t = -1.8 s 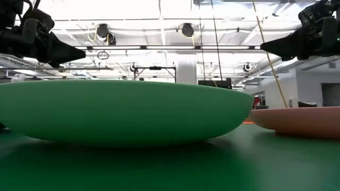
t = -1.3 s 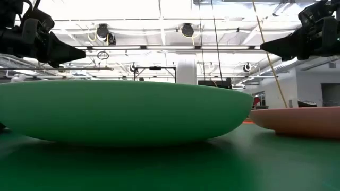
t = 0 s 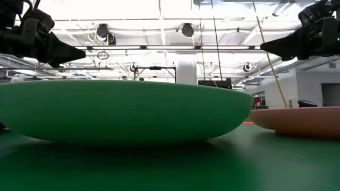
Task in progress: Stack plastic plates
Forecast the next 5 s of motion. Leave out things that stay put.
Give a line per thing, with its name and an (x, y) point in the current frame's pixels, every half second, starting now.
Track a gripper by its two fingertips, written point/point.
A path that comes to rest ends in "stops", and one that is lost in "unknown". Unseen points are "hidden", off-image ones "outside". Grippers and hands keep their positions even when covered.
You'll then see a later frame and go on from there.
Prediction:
robot's left gripper: (86, 56)/(85, 54) (86, 56)/(85, 54) (86, 49)/(86, 46) (85, 26)/(84, 22) (88, 22)/(87, 17) (105, 33)/(107, 30) (115, 50)/(115, 47) (102, 87)/(101, 84) (102, 92)/(102, 89) (99, 103)/(99, 98) (100, 107)/(101, 103)
robot's right gripper: (263, 54)/(262, 55) (263, 54)/(262, 55) (263, 52)/(262, 53) (263, 37)/(262, 39) (253, 25)/(254, 26) (249, 22)/(250, 23) (247, 27)/(247, 27) (247, 27)/(248, 27) (247, 30)/(248, 30) stops

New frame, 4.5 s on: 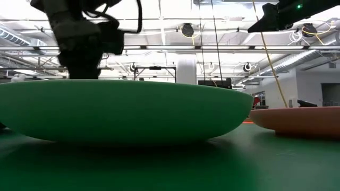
large light green plate: (122, 112) (122, 112) (122, 112) (124, 112) (130, 111) (135, 110) (123, 111) (117, 106) (134, 91) (148, 82) (155, 89)
robot's left gripper: (97, 105)/(97, 100) (100, 107)/(100, 104) (101, 108)/(102, 105) (103, 107)/(104, 104) (108, 115)/(109, 112) (108, 114)/(109, 112) (110, 110)/(110, 109) (107, 100)/(107, 100) (120, 73)/(120, 73) (131, 75)/(131, 75) (141, 69)/(141, 69)
robot's right gripper: (247, 32)/(248, 32) (247, 32)/(248, 32) (248, 33)/(248, 33) (248, 33)/(248, 33) (248, 34)/(249, 34) (248, 37)/(249, 37) (248, 37)/(249, 37) (248, 37)/(249, 37) (248, 39)/(249, 39) (244, 32)/(245, 33) (239, 22)/(240, 22)

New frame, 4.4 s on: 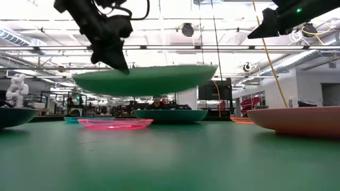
large light green plate: (146, 80) (153, 87) (160, 94) (167, 101) (167, 102) (168, 104) (169, 108) (171, 112) stops
robot's left gripper: (128, 74)/(128, 74) (138, 71)/(138, 71) (147, 82)/(147, 82) (149, 93)/(149, 93) (149, 93)/(150, 93) (148, 93)/(150, 93) (154, 83)/(157, 82) (162, 47)/(164, 43) (158, 51)/(160, 46) (139, 31)/(140, 26) (117, 17)/(115, 9)
robot's right gripper: (247, 37)/(248, 37) (239, 22)/(240, 22) (241, 25)/(241, 25) (241, 27)/(242, 27) (241, 27)/(242, 27) (241, 27)/(242, 27) (241, 28)/(242, 28) (233, 35)/(233, 36) (231, 31)/(231, 32) (230, 19)/(230, 22) (241, 30)/(242, 33)

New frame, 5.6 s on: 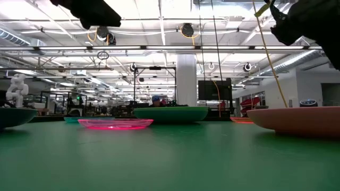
opaque pale pink plate: (318, 121) (318, 121) (318, 121) (318, 119) (321, 108) (324, 96) (305, 109) (269, 104) (221, 80) (187, 73) (177, 84)
robot's left gripper: (121, 24)/(121, 19) (122, 33)/(123, 30) (123, 37)/(124, 36) (119, 45)/(119, 44) (117, 46)/(118, 46) (118, 46)/(118, 46) (118, 46)/(118, 46) (119, 44)/(120, 43) (119, 43)/(120, 43) (117, 50)/(118, 50) (113, 55)/(115, 56)
robot's right gripper: outside (339, 67)/outside (324, 71)/(337, 73) (332, 87)/outside outside outside (336, 113)/(336, 113) (300, 93)/(300, 93) (241, 81)/(241, 81) (208, 74)/(208, 74) (195, 82)/(195, 82)

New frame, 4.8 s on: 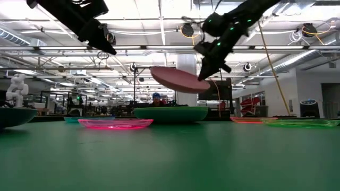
opaque pale pink plate: (180, 80) (173, 91) (171, 101) hidden hidden hidden hidden hidden hidden hidden hidden
robot's left gripper: (115, 53)/(116, 54) (113, 56)/(114, 56) (113, 56)/(114, 56) (104, 64)/(107, 63) (90, 72)/(92, 68) (69, 67)/(66, 60) (35, 91)/(26, 89) (30, 96)/(19, 95) (33, 96)/(20, 96) (27, 105)/(15, 105) (26, 113)/(15, 115)
robot's right gripper: (199, 80)/(199, 80) (191, 89)/(191, 89) (188, 100)/(189, 100) (183, 89)/(186, 90) (184, 71)/(185, 72) (191, 48)/(191, 48) (200, 28)/(199, 29) (203, 28)/(202, 29) (205, 30)/(204, 31) (205, 31)/(204, 32) (206, 33)/(205, 34)

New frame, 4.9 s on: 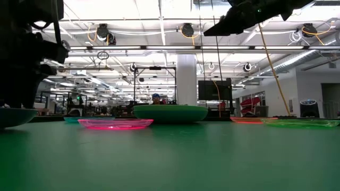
small dark teal plate: (1, 118) (5, 119) (10, 119) (18, 92) (80, 61) (129, 56) (149, 67) (160, 80) (161, 85) (161, 92) (161, 95)
robot's left gripper: (28, 109)/(16, 110) (29, 121)/(19, 122) (19, 117)/(18, 117) (34, 83)/(33, 83) (81, 47)/(80, 47) (124, 56)/(124, 56) (139, 70)/(140, 69) (139, 86)/(140, 86) (138, 90)/(139, 90) stops
robot's right gripper: (206, 32)/(205, 33) (206, 33)/(205, 34) (206, 33)/(205, 35) (207, 35)/(206, 36) (207, 36)/(206, 37) (211, 39)/(210, 40) (214, 38)/(213, 39) stops

